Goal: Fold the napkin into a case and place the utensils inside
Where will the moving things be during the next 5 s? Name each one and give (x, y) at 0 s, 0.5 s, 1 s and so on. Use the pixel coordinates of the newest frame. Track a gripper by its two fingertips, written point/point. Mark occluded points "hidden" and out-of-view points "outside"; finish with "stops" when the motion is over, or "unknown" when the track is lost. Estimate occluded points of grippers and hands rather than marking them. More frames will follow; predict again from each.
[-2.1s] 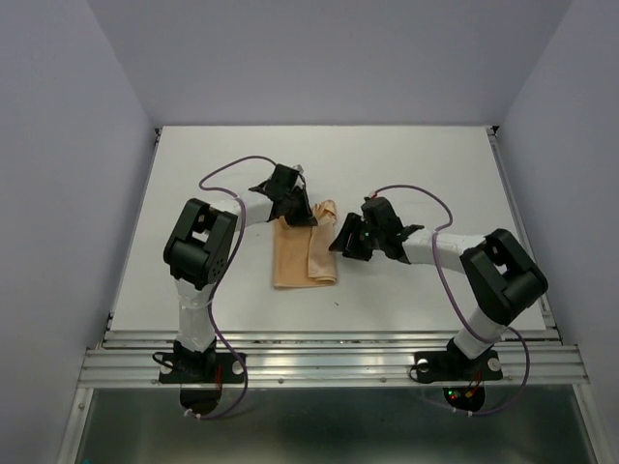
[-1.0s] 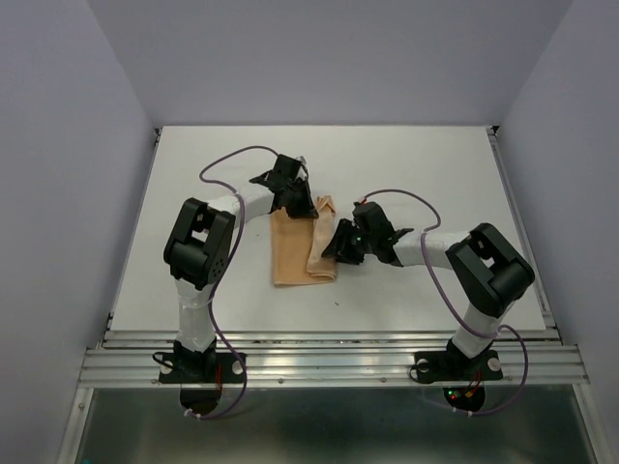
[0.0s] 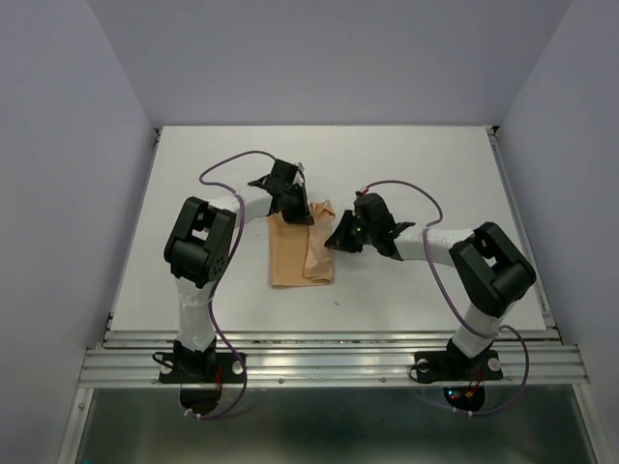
robot's left gripper: (313, 222)/(313, 222) (313, 222)/(313, 222) (312, 221)/(312, 221) (312, 221)/(312, 221) (312, 221)/(312, 221) (310, 221)/(316, 219) (307, 217)/(321, 212) (309, 213)/(315, 211) (307, 213)/(318, 209) (307, 211)/(309, 210) (307, 210)/(307, 210)
robot's right gripper: (325, 243)/(326, 243) (321, 240)/(321, 240) (321, 250)/(321, 250) (315, 266)/(315, 266) (317, 274)/(317, 274) stops

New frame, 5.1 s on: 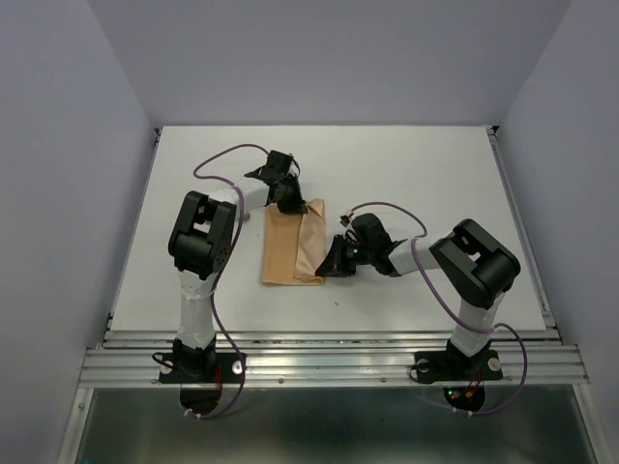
robot's right gripper: (316, 273)/(316, 273) (316, 273)/(316, 273) (316, 273)/(316, 273) (316, 273)/(316, 273) (315, 273)/(315, 273) (315, 273)/(315, 273) (312, 265)/(320, 267) (322, 208)/(325, 209) (312, 211)/(319, 214) (315, 206)/(321, 210) (310, 211)/(311, 212)

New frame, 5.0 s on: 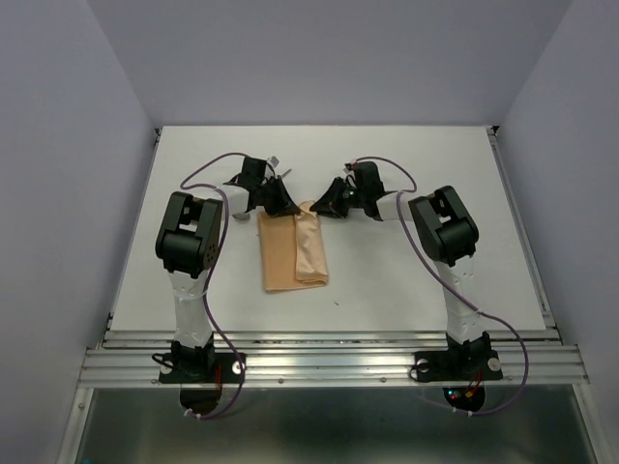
tan napkin: (293, 247) (292, 252) (295, 255) (292, 260) (289, 264) (289, 263) (291, 259) (292, 258) (290, 263) stops
robot's left gripper: (299, 211)/(299, 211) (308, 215)/(308, 215) (309, 219)/(309, 219) (306, 221)/(306, 221) (304, 226)/(304, 226) (302, 230)/(302, 230) (308, 218)/(308, 218) (307, 226)/(307, 226) stops
robot's right gripper: (310, 211)/(311, 212) (321, 218)/(321, 218) (322, 216)/(326, 221) (320, 214)/(326, 220) (315, 216)/(320, 222) (318, 226)/(318, 226) (323, 216)/(323, 216) (324, 211)/(328, 214) (324, 215)/(330, 220) (320, 223)/(322, 226) (319, 224)/(319, 224)

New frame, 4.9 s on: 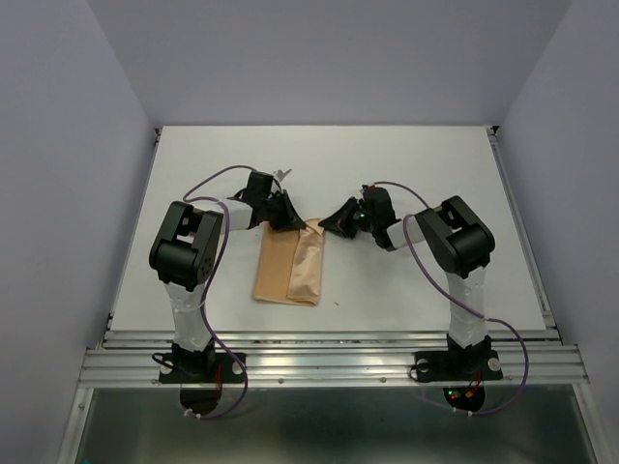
robot's left gripper: (304, 226)/(304, 226) (297, 226)/(304, 223) (291, 230)/(291, 230) (291, 230)/(291, 230) (291, 230)/(291, 230) (291, 230)/(291, 230) (294, 228)/(294, 228) (294, 228)/(294, 228) (283, 228)/(283, 228) (263, 233)/(272, 229) (268, 226)/(274, 224)
robot's right gripper: (320, 224)/(320, 224) (319, 223)/(319, 223) (322, 222)/(322, 222) (320, 219)/(328, 222) (319, 221)/(330, 222) (309, 215)/(317, 215) (304, 217)/(309, 217) stops

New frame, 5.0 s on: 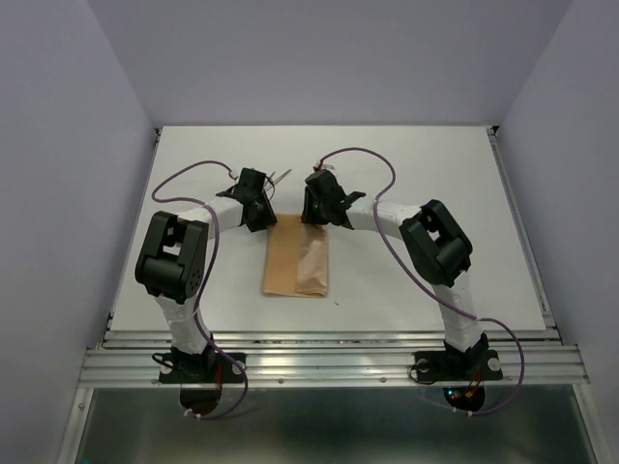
tan napkin: (297, 256) (296, 255) (304, 255) (311, 255) (312, 252) (311, 251) stops
robot's left gripper: (267, 227)/(274, 224) (273, 225)/(277, 223) (283, 225)/(283, 225) (296, 221)/(296, 221) (295, 216)/(295, 216) (279, 223)/(291, 219) (284, 219)/(284, 219) (287, 213)/(287, 213) (293, 207)/(293, 207) (306, 209)/(306, 209) (309, 211)/(309, 211)
robot's right gripper: (304, 217)/(309, 217) (305, 216)/(311, 217) (309, 214)/(315, 215) (311, 214)/(317, 215) (315, 211)/(321, 213) (315, 211)/(321, 213) stops

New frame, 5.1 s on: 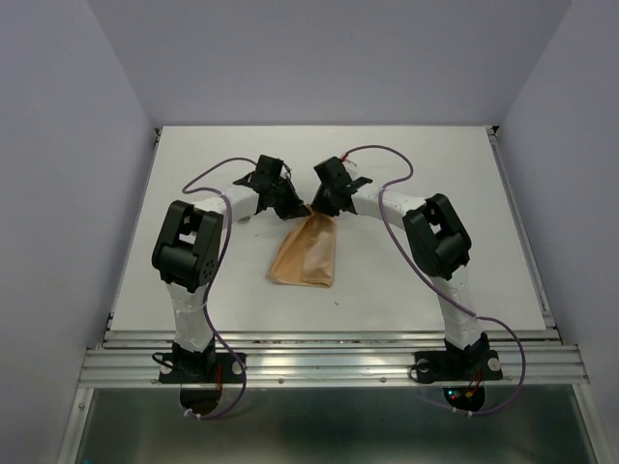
tan napkin: (307, 251) (307, 250) (307, 248) (306, 247) (305, 244) (305, 242) (311, 241) (316, 242) stops
robot's left gripper: (310, 213)/(310, 213) (311, 223)/(311, 223) (310, 222)/(310, 222) (308, 220)/(308, 220) (308, 218)/(308, 218) (310, 217)/(310, 217) (318, 215)/(318, 215) (331, 219)/(331, 219) (331, 220)/(331, 220) (330, 220)/(330, 220) (336, 215)/(336, 215)
robot's right gripper: (315, 206)/(321, 209) (315, 205)/(320, 208) (328, 202)/(336, 206) (338, 205)/(338, 205) (334, 208)/(334, 208) (334, 208)/(334, 208) (346, 205)/(346, 205) (356, 211)/(356, 211) (352, 211)/(352, 211) (350, 210)/(350, 210) (347, 206)/(347, 206)

